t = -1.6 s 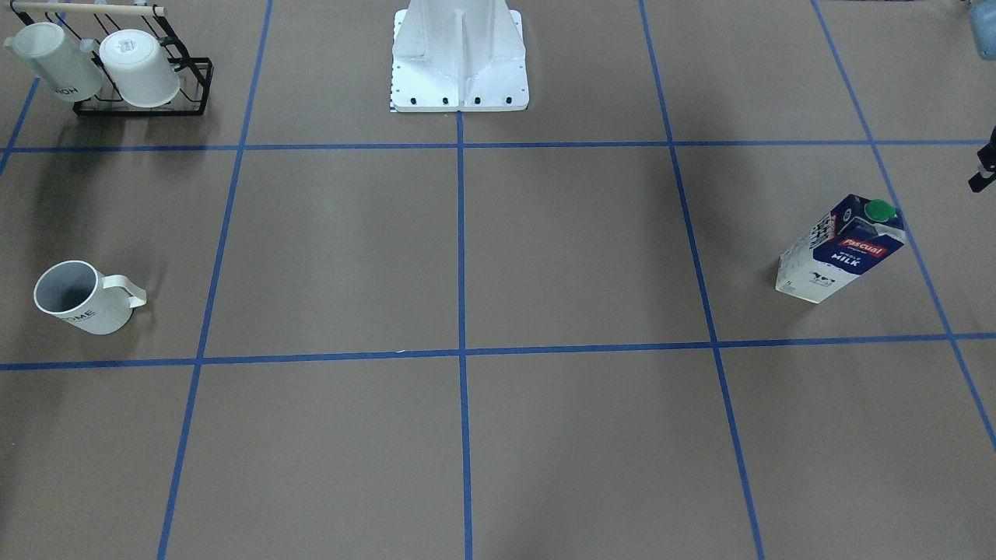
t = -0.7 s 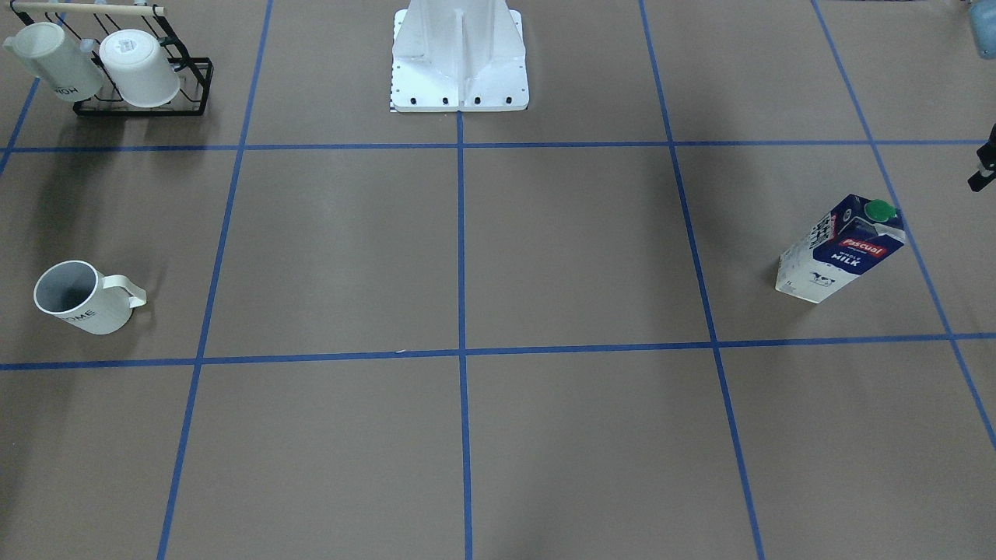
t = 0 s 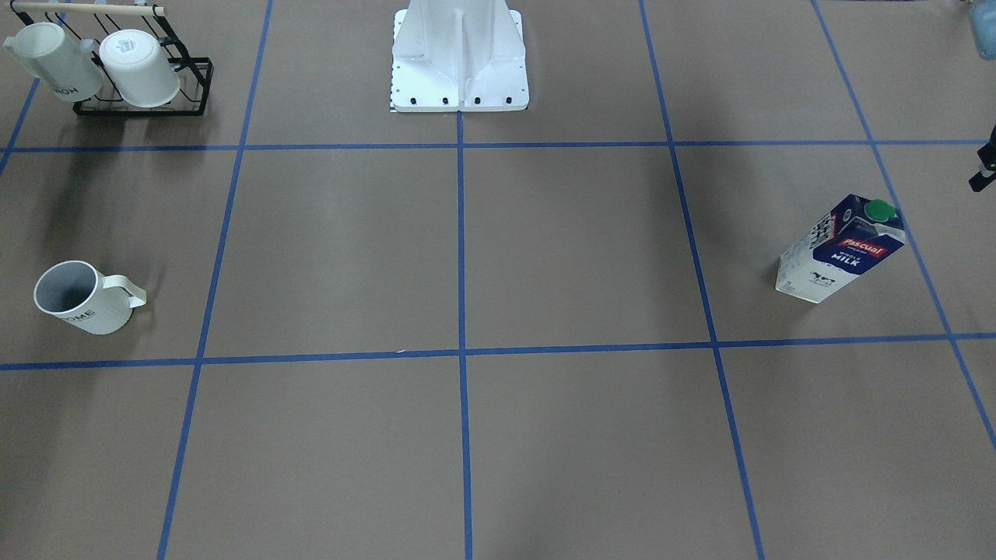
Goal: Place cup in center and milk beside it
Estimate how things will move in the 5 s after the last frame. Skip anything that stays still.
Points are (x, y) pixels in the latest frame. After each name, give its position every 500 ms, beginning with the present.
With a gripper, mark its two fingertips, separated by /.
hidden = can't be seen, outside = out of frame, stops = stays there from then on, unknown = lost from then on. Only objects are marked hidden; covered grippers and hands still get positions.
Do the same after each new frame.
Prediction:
white mug with dark lettering: (87, 297) (87, 297) (87, 297) (107, 294) (138, 289) (298, 269) (412, 259) (435, 267) (457, 275) (468, 278) (466, 278)
robot's right gripper: outside (51, 277)/outside (70, 294)/(13, 306) (60, 302)/(49, 305) (98, 293)/(95, 294) (259, 282)/(256, 282) (405, 250)/(403, 250) (442, 246)/(440, 246) (436, 268)/(433, 268) (439, 275)/(434, 276) (441, 256)/(389, 258)

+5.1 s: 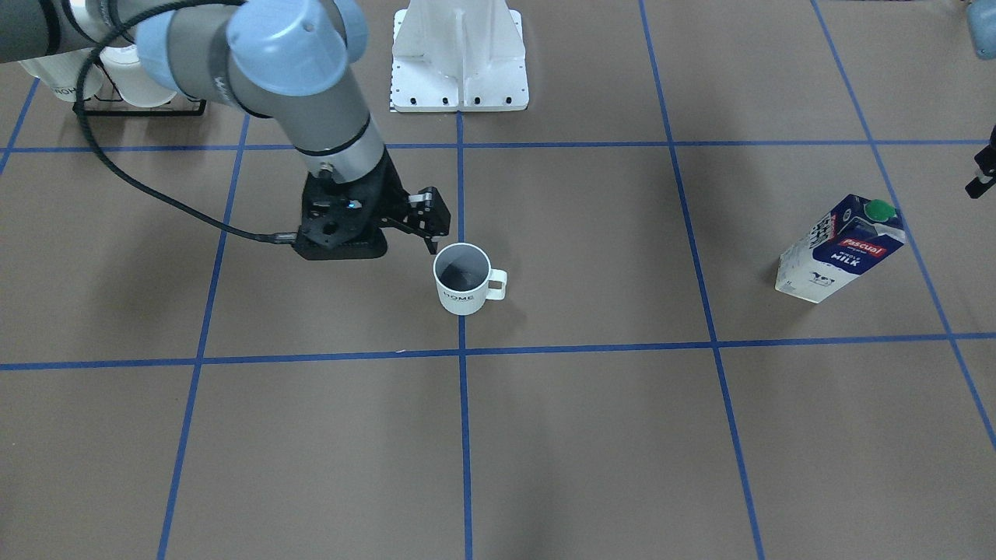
blue and white milk carton: (840, 249) (840, 249) (840, 249) (840, 249) (840, 249) (835, 248) (829, 247) (802, 247) (695, 251) (603, 265) (552, 284)
robot's left gripper: outside/(972, 194) (978, 219)/(913, 207) (919, 235)/(855, 219) (910, 236)/(848, 221) (908, 239)/(847, 224) (904, 245)/(846, 232) (893, 244)/(843, 232) (865, 238)/(823, 229) (777, 239)/(734, 235) (625, 241)/(581, 244) (583, 263)/(539, 267)
robot's right gripper: (423, 250)/(364, 252) (297, 247)/(229, 251) (226, 251)/(157, 258) (222, 252)/(153, 259) (222, 252)/(153, 259) (219, 252)/(150, 258) (209, 251)/(141, 257) (179, 250)/(108, 254) (74, 241)/outside outside outside

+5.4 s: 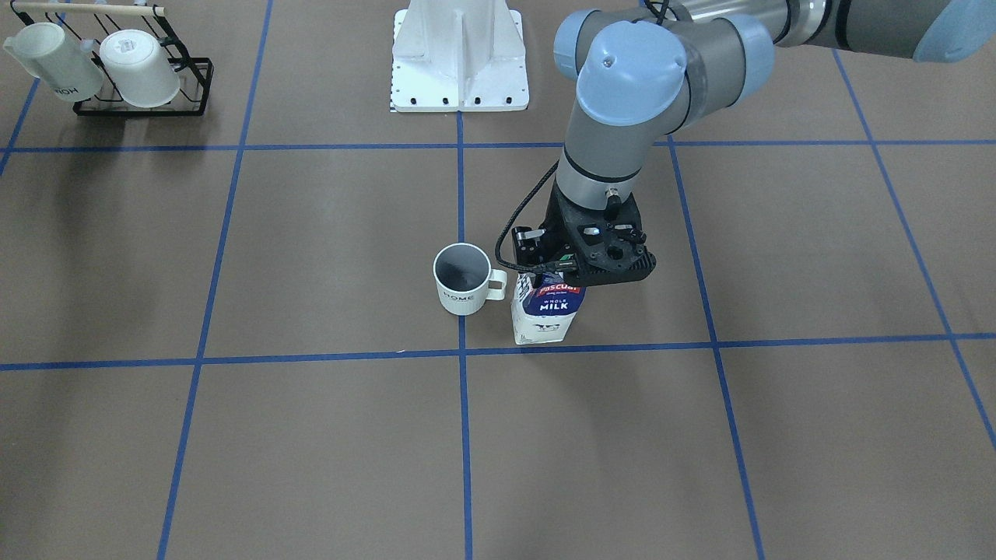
robot's left gripper: (580, 273)/(537, 277) (572, 273)/(529, 276) (582, 266)/(519, 269) (654, 250)/(587, 253) (813, 230)/(746, 231) (967, 212)/(896, 204) outside/(944, 193) outside/(940, 199) (989, 220)/(930, 203) (951, 210)/(894, 195) (975, 197)/(914, 187)

